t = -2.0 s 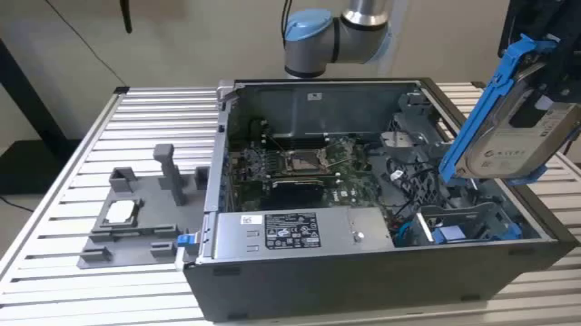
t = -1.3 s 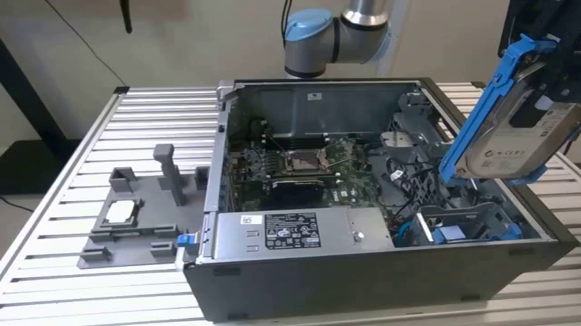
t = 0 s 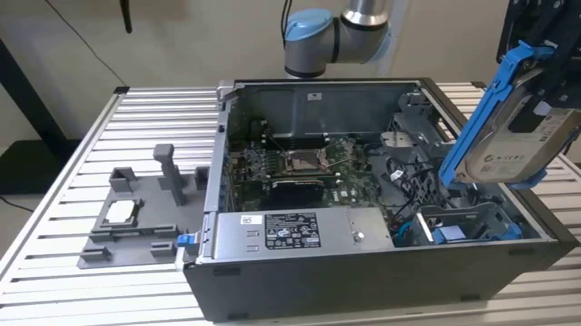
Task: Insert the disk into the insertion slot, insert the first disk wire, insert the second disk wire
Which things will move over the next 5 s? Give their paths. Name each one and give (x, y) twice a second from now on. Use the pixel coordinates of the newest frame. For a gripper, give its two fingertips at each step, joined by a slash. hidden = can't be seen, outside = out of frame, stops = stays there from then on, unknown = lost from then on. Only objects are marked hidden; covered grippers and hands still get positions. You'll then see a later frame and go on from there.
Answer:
hard disk in blue caddy: (523, 122) (519, 129) (515, 135) (510, 142) (507, 147) (504, 151) (502, 154) (501, 157) (498, 160) (496, 164) (494, 166)
gripper: (503, 116)/(518, 130) (499, 122)/(514, 136) (496, 129)/(509, 143) (492, 135)/(505, 149) (487, 141)/(501, 155) (484, 147)/(498, 161) (483, 149)/(497, 163) (481, 152)/(494, 166) (479, 154)/(492, 168) (476, 158)/(489, 171) (474, 161)/(487, 175)

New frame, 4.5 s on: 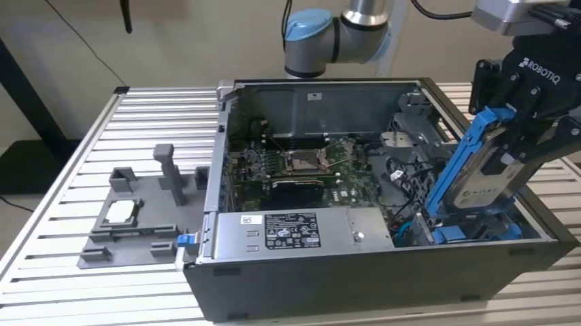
hard disk in blue caddy: (496, 164) (494, 166) (493, 169) (492, 170) (492, 169) (492, 169) (492, 169) (490, 172) (487, 177) (482, 185) (482, 188)
gripper: (476, 158)/(489, 171) (474, 161)/(487, 175) (474, 163)/(486, 177) (473, 165)/(485, 179) (472, 167)/(483, 181) (472, 165)/(484, 179) (473, 164)/(484, 178) (472, 168)/(483, 182) (469, 171)/(480, 185) (472, 168)/(483, 182) (475, 166)/(486, 179)

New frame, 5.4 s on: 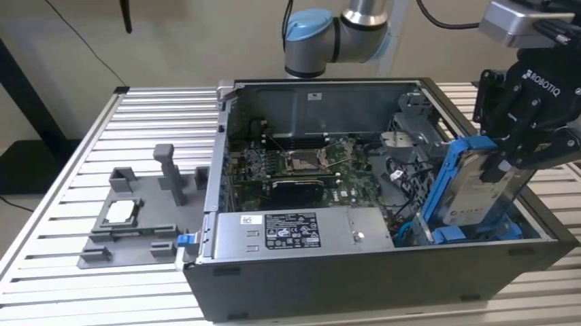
hard disk in blue caddy: (482, 189) (469, 211) (453, 237) stops
gripper: (475, 165)/(487, 179) (480, 158)/(491, 172) (484, 153)/(496, 167) (491, 154)/(504, 168) (491, 156)/(504, 170) (489, 155)/(502, 168) (488, 156)/(501, 169) (487, 159)/(500, 171) (484, 160)/(496, 173) (481, 163)/(493, 175) (480, 165)/(493, 177)

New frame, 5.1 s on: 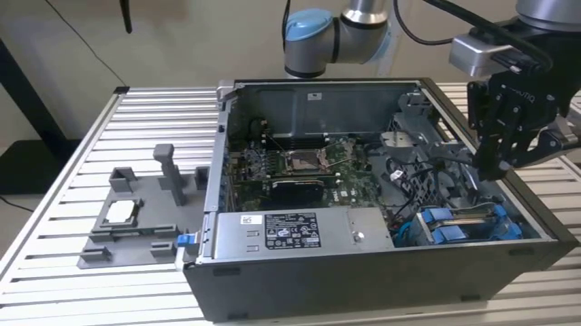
gripper: (480, 166)/(492, 178) (479, 167)/(491, 179) (480, 169)/(490, 179) (482, 171)/(487, 176) (483, 173)/(488, 178) (484, 176)/(489, 181) (485, 181)/(490, 186) (484, 184)/(489, 189) stops

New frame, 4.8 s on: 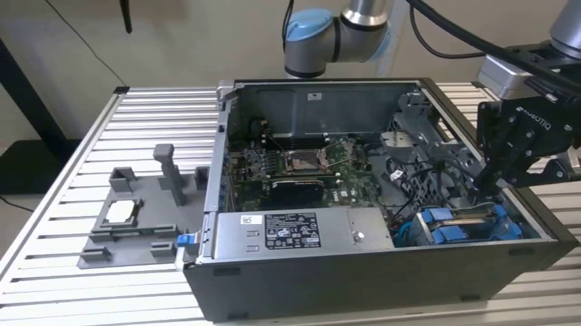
gripper: (482, 188)/(487, 193) (483, 188)/(487, 193) (479, 188)/(484, 194) (478, 191)/(482, 196) (476, 193)/(481, 199) (476, 196)/(481, 201) (478, 198)/(483, 203) stops

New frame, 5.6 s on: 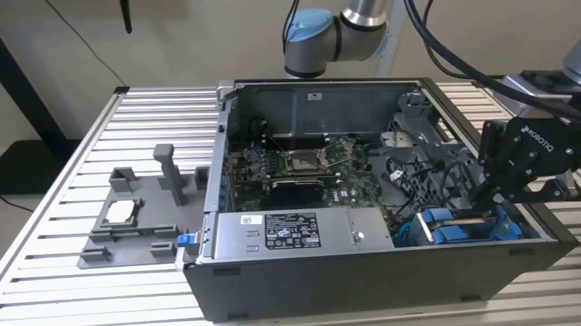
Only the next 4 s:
gripper: (478, 201)/(482, 207) (477, 201)/(481, 207) (477, 202)/(481, 207) (476, 202)/(480, 208) (475, 204)/(479, 210) (473, 205)/(478, 211) (472, 198)/(482, 212) (476, 192)/(487, 206) (482, 183)/(493, 197)

